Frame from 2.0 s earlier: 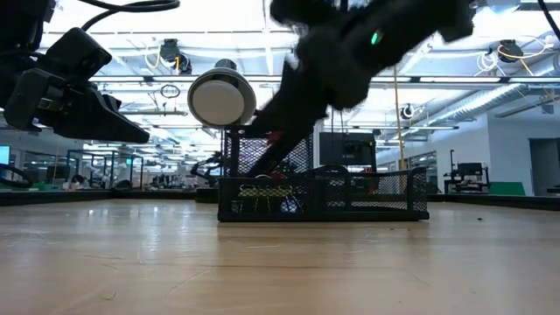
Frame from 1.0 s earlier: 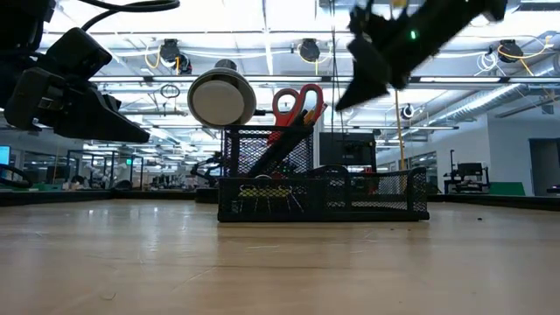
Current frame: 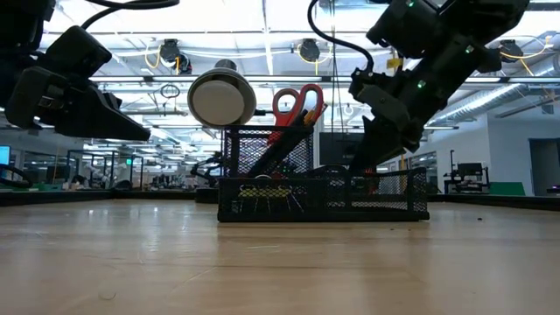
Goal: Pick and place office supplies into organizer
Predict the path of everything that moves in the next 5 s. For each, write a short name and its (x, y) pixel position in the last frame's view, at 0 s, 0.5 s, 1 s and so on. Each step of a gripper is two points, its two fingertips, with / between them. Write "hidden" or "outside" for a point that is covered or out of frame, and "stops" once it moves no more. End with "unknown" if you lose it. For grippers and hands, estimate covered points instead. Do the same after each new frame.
robot's right gripper: (350, 187)/(350, 187) (354, 188)/(354, 188) (356, 188)/(356, 188) (351, 164)/(351, 164) (411, 90)/(411, 90) outside outside outside outside outside outside

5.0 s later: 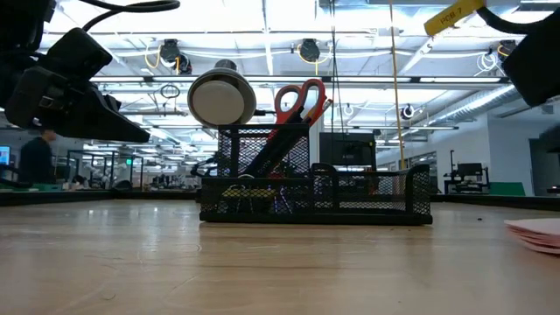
black mesh desk organizer: (312, 184) (312, 184) (312, 184) (312, 184) (312, 184) (313, 184) (319, 183) (326, 183) (330, 183) (325, 182) (324, 182)
pink sticky note pad: (549, 236) (522, 239) (514, 239) (514, 239) (514, 239) (514, 239) (516, 240) (517, 242) (514, 242) (512, 241) (506, 239)
robot's left gripper: (151, 138)/(150, 138) (152, 137)/(150, 137) (157, 89)/(154, 88) (205, 72)/(200, 71) (381, 90)/(382, 86) (423, 135)/(427, 133) (417, 150)/(420, 149) (425, 221)/(427, 222) (405, 199)/(406, 200) (317, 234)/(317, 237) (337, 181)/(334, 186)
robot's right gripper: outside outside outside (503, 196)/(503, 196) outside outside outside outside outside/(558, 255) outside outside/(544, 241)

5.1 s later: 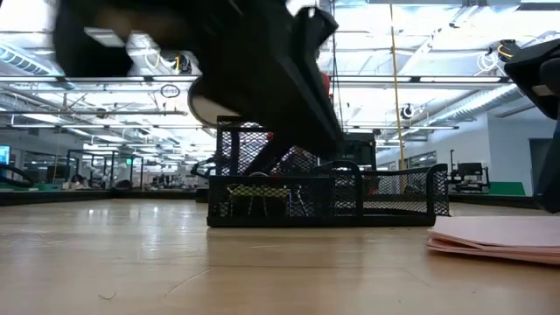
robot's left gripper: (343, 147)/(339, 150) outside (257, 54)/(249, 51) (380, 72)/(382, 68) (487, 139)/(496, 138) (493, 215)/(501, 218) (492, 237)/(500, 240) (521, 144)/(530, 146) (465, 187)/(469, 192) (441, 214)/(442, 222) (469, 202)/(471, 210)
robot's right gripper: outside/(541, 238) outside outside/(557, 219) outside/(546, 202) outside outside outside/(551, 261) outside/(531, 117) outside (531, 155)/(523, 199) outside

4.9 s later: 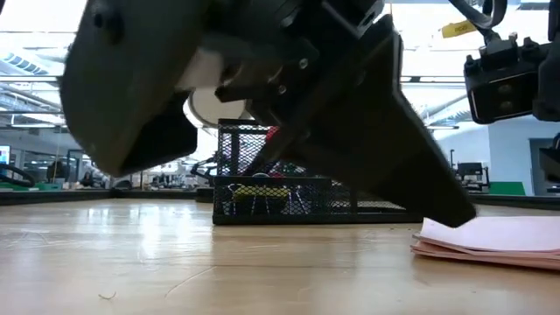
pink sticky note pad: (496, 242) (499, 236) (499, 234) (487, 216) (451, 162) (402, 104) (370, 117) (367, 153) (372, 162) (367, 166) (367, 174)
robot's left gripper: (464, 199)/(466, 207) (468, 246)/(471, 254) (466, 244)/(469, 251) (464, 246)/(466, 253) (375, 56)/(373, 54) (191, 64)/(183, 66) (142, 42)/(133, 45) (102, 34)/(92, 37) (106, 31)/(96, 34) (107, 30)/(98, 33) (103, 63)/(93, 68)
robot's right gripper: outside outside outside outside (493, 130)/(493, 130) (440, 106)/(440, 107) (396, 118)/(396, 118) (390, 148)/(390, 148) (394, 157)/(394, 157) (383, 149)/(383, 149) (386, 176)/(387, 177)

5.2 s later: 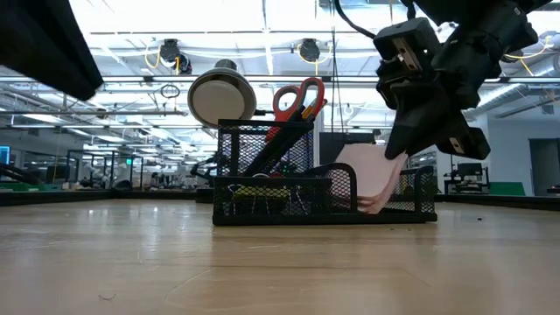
pink sticky note pad: (367, 178) (369, 183) (371, 192) (373, 201) (374, 206) (374, 206) (374, 206) (374, 206) (372, 206) (368, 206) (367, 206)
robot's left gripper: (103, 92)/(94, 97) (103, 98)/(95, 104) (103, 99)/(95, 104) (101, 99)/(92, 105) (104, 98)/(95, 103) (186, 44)/(181, 47) (249, 152)/(249, 154) (240, 200)/(241, 203) (249, 208)/(250, 211) (248, 210)/(249, 213) (249, 174)/(246, 178)
robot's right gripper: (383, 173)/(384, 175) (378, 166)/(390, 182) (360, 145)/(372, 163) (362, 141)/(375, 158) (356, 103)/(364, 120) (357, 116)/(358, 116) (374, 165)/(374, 165) (369, 188)/(369, 188) (376, 198)/(376, 198) (376, 197)/(376, 197) (374, 160)/(374, 160)

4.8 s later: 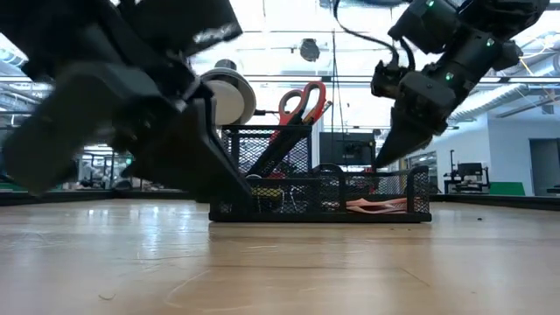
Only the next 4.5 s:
robot's left gripper: (251, 198)/(251, 202) outside/(257, 3) outside outside (151, 20)/(148, 18) (130, 36)/(127, 34) (113, 37)/(108, 35) (119, 49)/(114, 47) (119, 42)/(114, 40) (117, 49)/(116, 49)
robot's right gripper: (372, 180)/(372, 180) (366, 79)/(366, 79) (370, 13)/(370, 13) (373, 40)/(373, 40) (401, 57)/(401, 57) (431, 57)/(431, 57) (451, 40)/(451, 40) (453, 37)/(453, 37) (467, 48)/(467, 48) (455, 83)/(455, 83)

